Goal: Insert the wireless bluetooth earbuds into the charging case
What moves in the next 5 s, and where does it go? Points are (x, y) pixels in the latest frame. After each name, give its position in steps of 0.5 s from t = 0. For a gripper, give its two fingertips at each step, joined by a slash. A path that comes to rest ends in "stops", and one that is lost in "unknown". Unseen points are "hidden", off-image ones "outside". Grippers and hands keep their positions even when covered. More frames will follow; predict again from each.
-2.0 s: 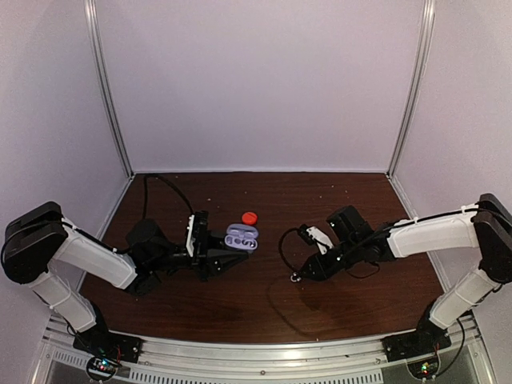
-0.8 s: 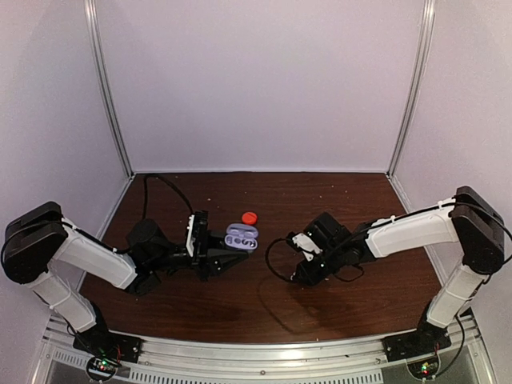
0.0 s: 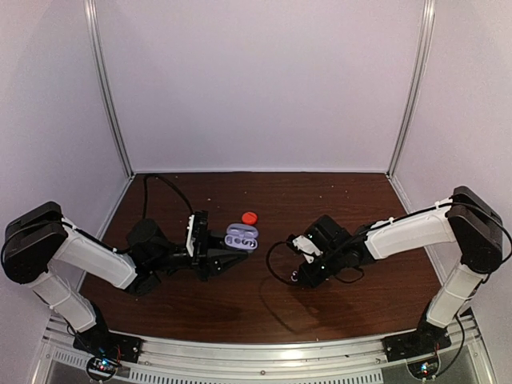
lavender charging case: (242, 238) (242, 243) (242, 249) (246, 253) (251, 259) (252, 261) (252, 260) (252, 260) (252, 258) stops
lavender earbud: (294, 277) (294, 261) (293, 245) (267, 255) (251, 257) (248, 260) (246, 260) (244, 260) (243, 258) stops
left gripper: (249, 255)/(244, 242) (248, 260)/(244, 247) (248, 265)/(245, 252) (251, 270)/(248, 257) (255, 276)/(252, 262) (257, 277)/(254, 263) (257, 277)/(254, 263) (257, 277)/(254, 263) (257, 275)/(254, 261) stops
right gripper: (296, 282)/(294, 274) (296, 265)/(295, 259) (296, 248)/(295, 244) (270, 257)/(269, 253) (256, 260)/(255, 256) (253, 263)/(253, 259) (251, 265)/(251, 260) (248, 266)/(249, 261) (249, 257)/(253, 245) (245, 259)/(249, 243) (238, 265)/(241, 250)

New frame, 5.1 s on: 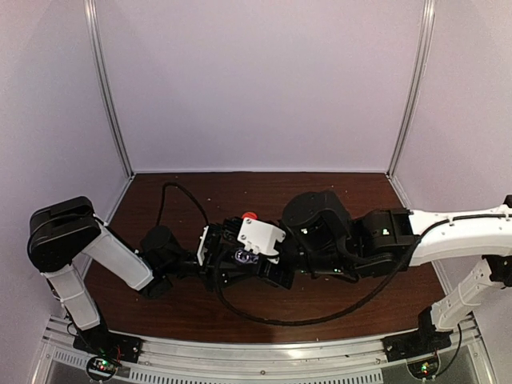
right gripper: (236, 266)/(238, 252) (233, 267)/(236, 254) (234, 265)/(236, 253) (235, 264)/(238, 252) (235, 264)/(238, 252) (235, 265)/(237, 254) (238, 267)/(241, 255) (243, 268)/(244, 256) (246, 270)/(248, 258) (241, 269)/(243, 257) (239, 267)/(241, 255)

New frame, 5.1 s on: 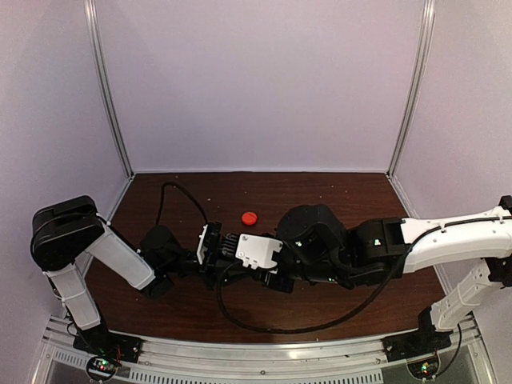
lavender charging case: hidden hidden hidden (250, 260) (251, 267) (253, 277) (253, 279) (254, 282) stops
left gripper: (254, 271)/(252, 257) (255, 270)/(252, 256) (255, 270)/(252, 256) (253, 274)/(251, 260) (252, 281)/(252, 268) (251, 289)/(254, 277) (250, 291)/(254, 279) (251, 294)/(255, 282) stops
right gripper: (239, 267)/(241, 255) (238, 267)/(240, 255) (240, 265)/(242, 253) (246, 264)/(247, 252) (247, 272)/(247, 260) (246, 283)/(245, 272) (245, 282)/(244, 271) (244, 284)/(243, 273) (246, 285)/(245, 275) stops

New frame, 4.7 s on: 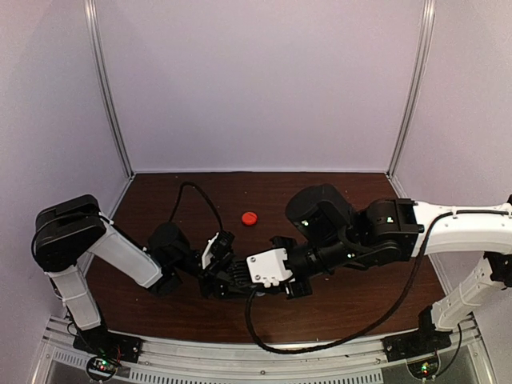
lavender charging case: (255, 282) (256, 282) (257, 282) (257, 282) (259, 278) (262, 271) (265, 272) stops
left gripper: (253, 294)/(256, 282) (254, 294)/(257, 282) (254, 295)/(258, 282) (255, 295)/(258, 282) (257, 292)/(259, 279) (261, 288)/(262, 273) (263, 287)/(265, 274) stops
right gripper: (251, 288)/(250, 278) (247, 286)/(246, 276) (250, 282)/(249, 272) (253, 282)/(252, 272) (257, 280)/(256, 269) (258, 267)/(257, 257) (252, 263)/(252, 253) (248, 266)/(248, 257) (246, 266)/(246, 256) (249, 258)/(249, 249) (255, 256)/(255, 247)

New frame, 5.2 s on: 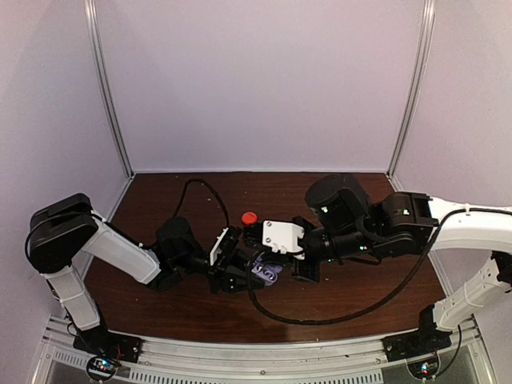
lavender charging case: (266, 270) (265, 270) (264, 270) (264, 267) (264, 258) (265, 249) (265, 249) hidden hidden (262, 255) (262, 255)
lavender earbud: (257, 268) (256, 268) (255, 267) (254, 264) (254, 255) (254, 248) hidden hidden hidden (252, 253) (251, 254)
left gripper: (265, 284)/(266, 271) (265, 284)/(265, 271) (264, 284)/(264, 271) (265, 281)/(264, 269) (267, 274)/(265, 261) (269, 266)/(266, 252) (269, 266)/(266, 252) (269, 266)/(266, 252) (268, 267)/(265, 253) (267, 269)/(263, 257) (266, 271)/(262, 258)

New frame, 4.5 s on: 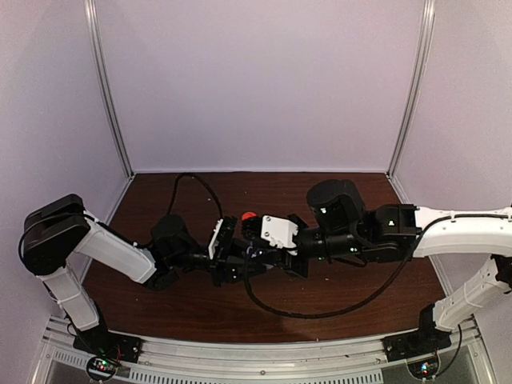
right gripper: (254, 258)/(254, 249) (254, 258)/(255, 249) (253, 256)/(255, 249) (252, 260)/(256, 246) (256, 258)/(260, 241) (265, 252)/(267, 239) (265, 253)/(268, 242) (264, 256)/(266, 248) (261, 258)/(263, 252) stops

